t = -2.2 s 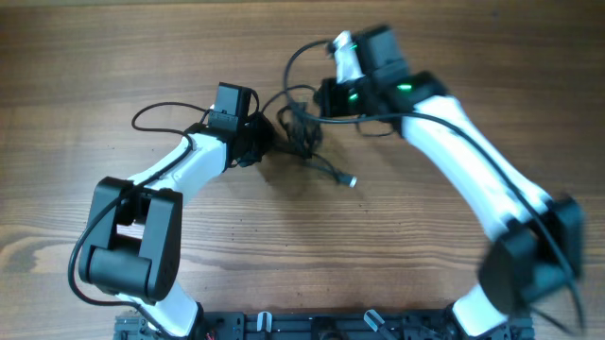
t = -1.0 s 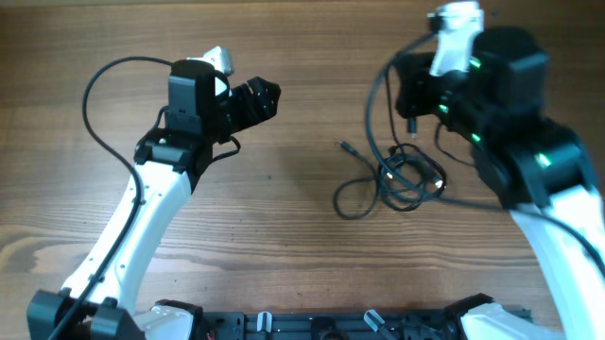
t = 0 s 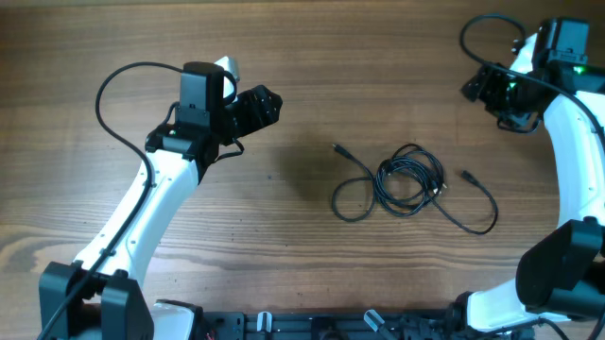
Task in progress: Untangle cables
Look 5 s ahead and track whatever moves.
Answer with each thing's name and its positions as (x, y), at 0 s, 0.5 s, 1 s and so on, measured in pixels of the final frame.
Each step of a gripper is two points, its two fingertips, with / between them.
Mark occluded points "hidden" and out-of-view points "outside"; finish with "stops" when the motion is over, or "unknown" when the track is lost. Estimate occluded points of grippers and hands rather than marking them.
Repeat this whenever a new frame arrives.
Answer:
tangled black cables: (408, 187) (406, 187) (404, 187) (403, 187) (395, 187) (380, 177) (362, 160) (345, 144) (345, 144) (346, 145) (343, 141)
robot's left gripper: (252, 113)/(280, 100) (252, 113)/(280, 101) (252, 113)/(280, 101) (252, 113)/(280, 101) (252, 113)/(280, 101) (252, 114)/(281, 100) (274, 116)/(300, 104) (277, 134)/(304, 119) (290, 138)/(314, 126) (294, 134)/(316, 124) (313, 145)/(330, 138)
robot's right gripper: (460, 90)/(485, 107) (379, 151)/(400, 153) (365, 188)/(380, 186) (367, 200)/(381, 198) (374, 200)/(375, 200) (332, 134)/(332, 134) (331, 125)/(331, 125) (332, 124)/(332, 124) (331, 124)/(332, 124) (329, 125)/(329, 125) (313, 115)/(313, 115)

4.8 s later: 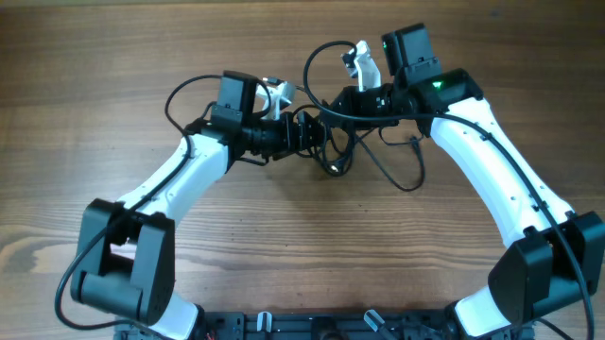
tangled black cables: (346, 145) (339, 133) (333, 126) (327, 124) (326, 122) (334, 129) (348, 143) (353, 133) (352, 132) (347, 135) (345, 131)
robot's left gripper: (311, 144)/(332, 136) (316, 139)/(318, 139) (308, 135)/(309, 134) (299, 145)/(300, 144) (318, 126)/(319, 126) (308, 132)/(309, 131) (335, 144)/(336, 143) (335, 145)/(336, 145) (337, 135)/(338, 134) (326, 154)/(327, 154) (345, 119)/(346, 119)
robot's right gripper: (321, 117)/(322, 117) (305, 103)/(306, 103) (342, 31)/(342, 31) (396, 64)/(397, 65) (361, 94)/(369, 96) (346, 97)/(355, 94) (353, 87)/(367, 82) (373, 60)/(374, 60) outside outside (408, 23)/(431, 18)

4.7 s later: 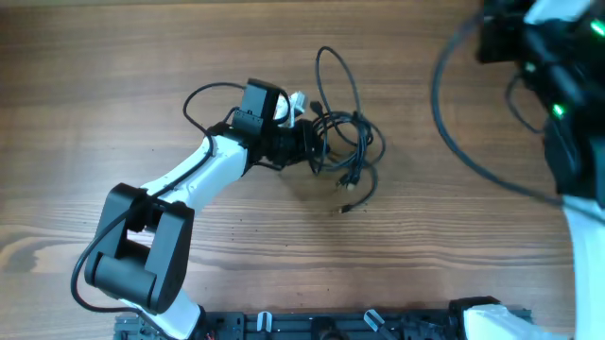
tangled black cables: (345, 137) (344, 128) (344, 118) (341, 108) (330, 94) (331, 97) (336, 102) (337, 101) (322, 82) stops
robot's left gripper: (328, 149)/(329, 148) (347, 121)/(348, 121) (347, 120)/(348, 120) (338, 115)/(339, 114) (324, 103)/(325, 102) (325, 106)/(325, 105) (334, 104)/(334, 104) (339, 93)/(339, 94) (314, 79)/(315, 79) (322, 93)/(322, 93) (322, 93)/(322, 93)
robot's right gripper: outside (387, 43)/(407, 35) (364, 73)/(378, 65) (368, 78)/(386, 75) (369, 84)/(386, 82) (352, 87)/(364, 84) (368, 64)/(383, 61) (373, 79)/(388, 76) (374, 104)/(389, 89) (364, 81)/(376, 65) (372, 70)/(372, 70)

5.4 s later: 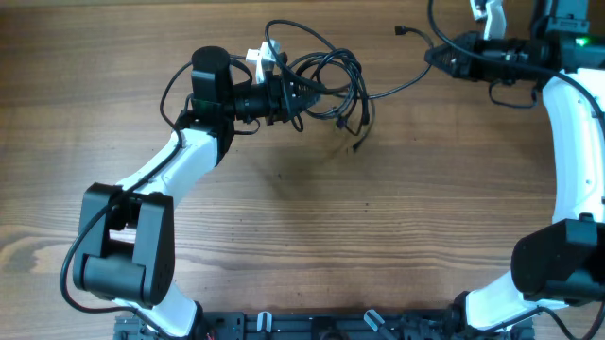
tangled black cables: (332, 83) (330, 89) (325, 90) (321, 89) (323, 91) (322, 94) (319, 95) (321, 105) (326, 119) (327, 113) (330, 102)
robot's left gripper: (320, 97)/(324, 89) (322, 93)/(322, 93) (322, 93)/(322, 93) (316, 93)/(317, 93) (324, 91)/(325, 91) (323, 91)/(324, 91) (323, 91)/(323, 91) (309, 114)/(310, 114) (292, 133)/(293, 133) (310, 107)/(311, 106) (316, 105)/(316, 104)
robot's right gripper: (426, 57)/(426, 57) (392, 66)/(393, 66) (369, 66)/(371, 67) (382, 59)/(394, 63) (336, 71)/(349, 74) (315, 73)/(326, 75) (316, 65)/(316, 65) (356, 56)/(356, 56) (493, 0)/(493, 0) (389, 66)/(398, 72) (341, 92)/(354, 93)

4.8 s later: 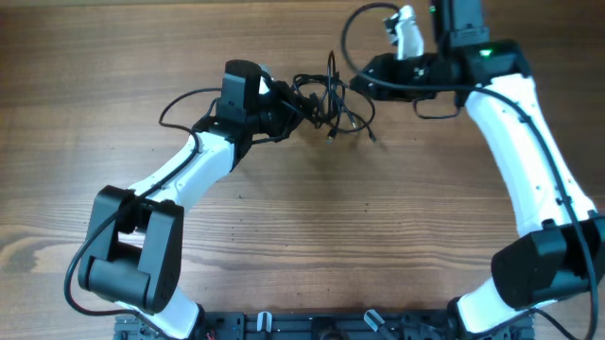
tangled black cables: (330, 102) (331, 102) (332, 102) (333, 102) (330, 118) (329, 120) (327, 100) (329, 93) (332, 94) (336, 96) (328, 115)
robot's left gripper: (314, 104)/(315, 103) (316, 105)/(316, 104) (316, 105)/(316, 104) (295, 124)/(295, 124) (286, 128)/(287, 127) (298, 105)/(299, 105) (308, 74)/(308, 74) (308, 78)/(308, 77) (290, 111)/(290, 110) (287, 102)/(288, 102) (272, 120)/(272, 119)
robot's right gripper: (352, 85)/(365, 86) (327, 104)/(339, 103) (327, 103)/(328, 102) (381, 30)/(381, 30) (473, 24)/(473, 24) (434, 54)/(459, 64) (354, 76)/(371, 80) (317, 82)/(331, 87) (334, 69)/(334, 70) (451, 28)/(451, 28) (521, 57)/(530, 69)

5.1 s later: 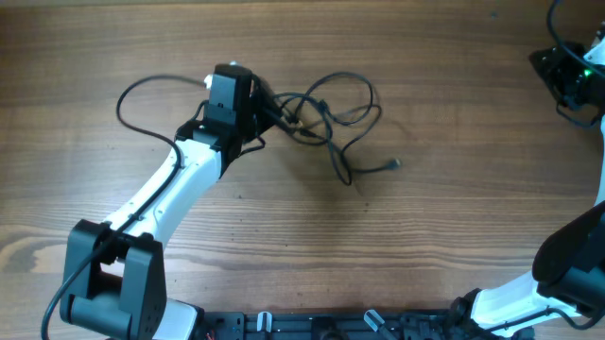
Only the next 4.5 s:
tangled black cables: (326, 120) (326, 121) (321, 131) (310, 146) (310, 147) stops
robot's left gripper: (276, 105)/(277, 105) (310, 63)/(311, 63) (285, 99)/(285, 99) (269, 115)/(269, 114) (268, 116)/(268, 116) (267, 120)/(268, 120) (267, 121)/(268, 121) (254, 121)/(254, 121) (261, 119)/(262, 119) (266, 130)/(266, 130)
robot's right gripper: (531, 55)/(542, 72) (435, 50)/(445, 56) (326, 94)/(339, 89) (305, 118)/(324, 112) (306, 119)/(325, 113) (306, 119)/(324, 113) (306, 119)/(325, 114) (302, 121)/(320, 116) (289, 124)/(305, 118) (297, 108)/(297, 108)

